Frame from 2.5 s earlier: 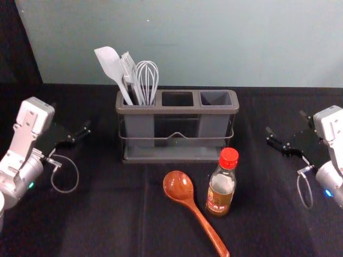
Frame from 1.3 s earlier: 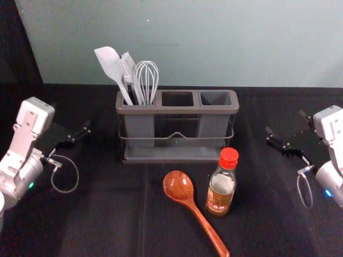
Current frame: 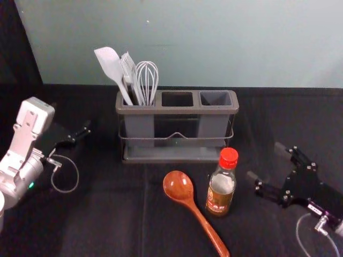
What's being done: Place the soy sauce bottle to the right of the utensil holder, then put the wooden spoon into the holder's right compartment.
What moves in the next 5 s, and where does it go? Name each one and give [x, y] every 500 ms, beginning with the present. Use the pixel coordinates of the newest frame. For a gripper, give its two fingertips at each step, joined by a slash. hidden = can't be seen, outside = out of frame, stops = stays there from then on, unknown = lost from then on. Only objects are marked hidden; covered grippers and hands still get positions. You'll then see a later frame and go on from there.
soy sauce bottle with red cap: [222, 185] [222, 185] [222, 185] [225, 183] [239, 176] [253, 168] [267, 157] [269, 140] [261, 130] [255, 125] [253, 124]
robot's right gripper: [249, 176]/[275, 149] [222, 177]/[246, 148] [208, 168]/[231, 142] [205, 166]/[227, 142] [212, 161]/[223, 149] [235, 150]/[245, 140] [261, 132]/[272, 123] [265, 114]/[274, 105] [257, 106]/[266, 98] [248, 99]/[258, 92] [246, 99]/[255, 92]

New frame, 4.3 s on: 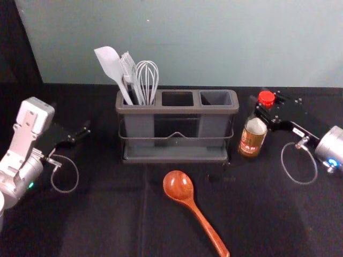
robot's right gripper: [251, 100]/[260, 94] [247, 99]/[256, 92] [245, 99]/[255, 92] [245, 97]/[254, 90] [242, 98]/[262, 84] [250, 112]/[277, 94] [231, 154]/[257, 132] [201, 179]/[225, 156] [187, 197]/[208, 172] [189, 194]/[210, 170] [183, 194]/[206, 170]

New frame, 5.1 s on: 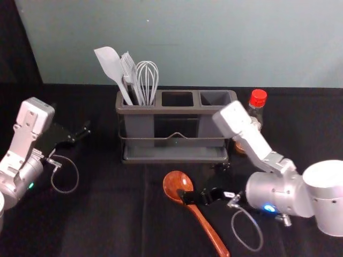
wooden spoon: [193, 208] [193, 208] [193, 208] [193, 208] [193, 208] [193, 208] [193, 208] [193, 208] [197, 196] [206, 175] [214, 155]
robot's right gripper: [181, 195]/[204, 172] [167, 194]/[193, 172] [163, 188]/[189, 169] [159, 190]/[185, 170] [159, 193]/[185, 173] [160, 196]/[186, 176] [161, 199]/[187, 179] [163, 199]/[188, 178] [164, 195]/[186, 178] [166, 180]/[189, 160] [180, 143]/[206, 123]

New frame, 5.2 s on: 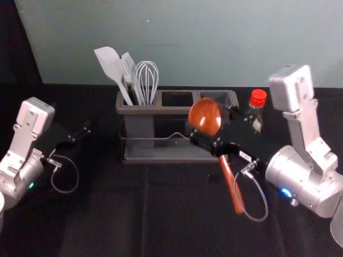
wooden spoon: [218, 147] [231, 109] [235, 94] [234, 95] [241, 83] [247, 60] [240, 51] [234, 41] [229, 40] [227, 44] [226, 43]
robot's right gripper: [187, 130]/[214, 111] [208, 86]/[241, 70] [211, 71]/[246, 56] [211, 71]/[246, 56] [216, 63]/[253, 46] [229, 34]/[266, 15] [226, 20]/[261, 2] [216, 13]/outside [213, 14]/[247, 1] [211, 21]/[243, 9] [210, 17]/[244, 5]

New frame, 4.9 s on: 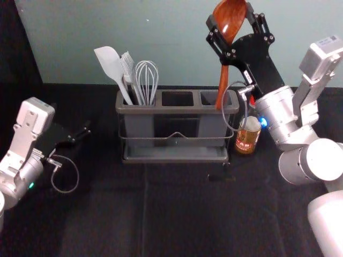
wooden spoon: [226, 46] [225, 35] [220, 47] [217, 60] [214, 71] [212, 78] [213, 100] [221, 107] [223, 109] stops
robot's right gripper: [210, 20]/[243, 8] [210, 7]/outside [202, 16]/[234, 4] [201, 31]/[231, 19] [197, 44]/[227, 33] [197, 51]/[228, 39] [200, 51]/[237, 38] [220, 63]/[261, 51] [243, 117]/[285, 102] [288, 122]/[330, 112] [280, 110]/[318, 98]

